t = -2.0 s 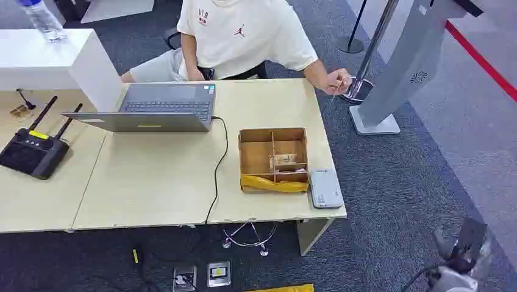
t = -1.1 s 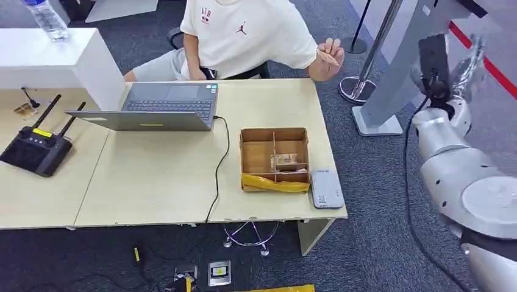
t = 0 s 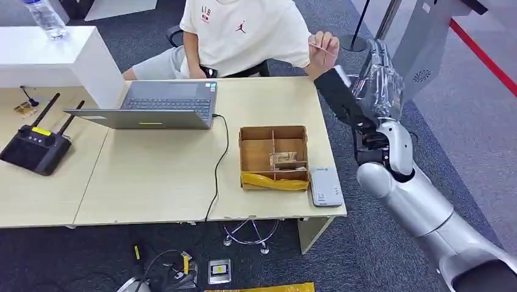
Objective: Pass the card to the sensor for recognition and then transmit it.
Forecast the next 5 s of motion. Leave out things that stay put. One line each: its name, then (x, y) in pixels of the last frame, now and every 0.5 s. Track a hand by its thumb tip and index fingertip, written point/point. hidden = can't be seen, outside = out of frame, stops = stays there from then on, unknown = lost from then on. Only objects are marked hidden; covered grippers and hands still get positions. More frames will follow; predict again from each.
tan printed card: (322, 49) (294, 85) (301, 107) (295, 107) (301, 109) (321, 126) (338, 143) (344, 160) (343, 169) (339, 174) (335, 179)
dark smartphone: (208, 72) (207, 72) (207, 72) (207, 72) (207, 72) (206, 71) (206, 71) (206, 70) (193, 61) (181, 49) (176, 39)
right robot hand: (343, 81)/(372, 40) (311, 113)/(334, 50) (294, 116)/(308, 69) (297, 109)/(298, 93) (305, 111)/(304, 103) (323, 129)/(323, 122) (338, 147)/(339, 141) (342, 165)/(344, 158) (342, 174)/(344, 167) (338, 179)/(339, 173) (334, 185)/(332, 179)
human hand on the left: (205, 75)/(201, 81) (203, 75)/(199, 81) (204, 75)/(200, 81) (204, 75)/(200, 81) (203, 75)/(199, 80) (203, 73)/(199, 80) (202, 72)/(199, 79) (202, 72)/(199, 79) (188, 59)/(183, 68) (177, 43)/(172, 55) (173, 32)/(172, 45)
human hand on the right: (312, 41)/(317, 45) (287, 78)/(293, 82) (289, 96)/(295, 100) (282, 99)/(288, 102) (262, 81)/(267, 84) (248, 85)/(254, 90) (238, 88)/(243, 95) (238, 90)/(244, 97) (237, 91)/(245, 98) (239, 92)/(246, 99) (242, 94)/(249, 100)

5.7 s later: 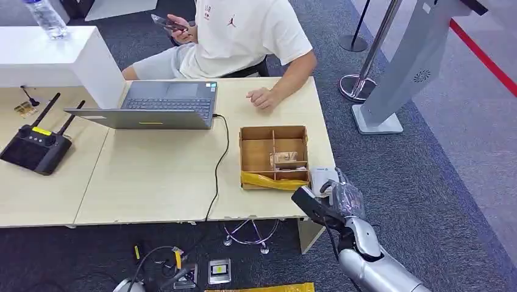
tan printed card: (330, 186) (342, 159) (332, 104) (299, 85) hidden (267, 99) (262, 103) (257, 108) stops
dark smartphone: (170, 24) (170, 29) (176, 32) (177, 32) (172, 30) (172, 35) (174, 39) (175, 40) stops
right robot hand: (328, 193)/(322, 188) (341, 162)/(340, 154) (334, 108)/(331, 98) (300, 89)/(296, 79) (290, 111)/(290, 77) (296, 117)/(309, 67) (297, 146)/(309, 96) (288, 191)/(291, 142) (282, 202)/(284, 153) (281, 197)/(286, 150) (280, 192)/(289, 147)
human hand on the left: (168, 15)/(172, 32) (167, 21)/(171, 42) (181, 28)/(177, 42) (181, 28)/(178, 42) (174, 25)/(174, 40) (174, 28)/(175, 44) (176, 32)/(177, 47) stops
human hand on the right: (247, 96)/(252, 102) (276, 86)/(275, 94) (298, 86)/(302, 92) (290, 78)/(294, 83) (291, 87)/(295, 95) (277, 91)/(278, 99) (263, 98)/(264, 105) (259, 105)/(263, 112) (257, 107)/(262, 113) stops

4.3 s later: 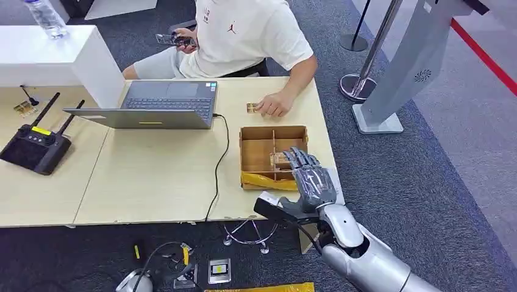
tan printed card: (286, 164) (286, 164) (286, 164) (286, 164) (286, 165) (288, 167) (294, 158) (310, 129) (326, 99) (322, 98) (319, 96)
dark smartphone: (175, 40) (178, 40) (180, 41) (181, 42) (181, 44) (183, 46) (183, 45) (183, 46) stops
right robot hand: (282, 199)/(284, 152) (281, 194)/(287, 149) (280, 189)/(291, 146) (285, 186)/(294, 149) (292, 177)/(297, 159) (295, 170)/(297, 160) (299, 161)/(301, 151) (314, 132)/(317, 122) (330, 102)/(333, 93) (326, 103)/(330, 86) (322, 104)/(327, 80)
human hand on the left: (174, 31)/(179, 48) (174, 31)/(179, 48) (175, 32)/(181, 50) (178, 33)/(183, 51) (179, 34)/(183, 53) (183, 35)/(184, 54) (183, 34)/(185, 53) (183, 36)/(185, 54) (183, 38)/(185, 56) stops
human hand on the right: (256, 107)/(261, 114) (257, 109)/(261, 116) (258, 112)/(262, 118) (258, 116)/(262, 121) (258, 117)/(262, 122) (257, 118)/(261, 123) (264, 116)/(268, 120) (289, 108)/(298, 109) (315, 99)/(328, 98) stops

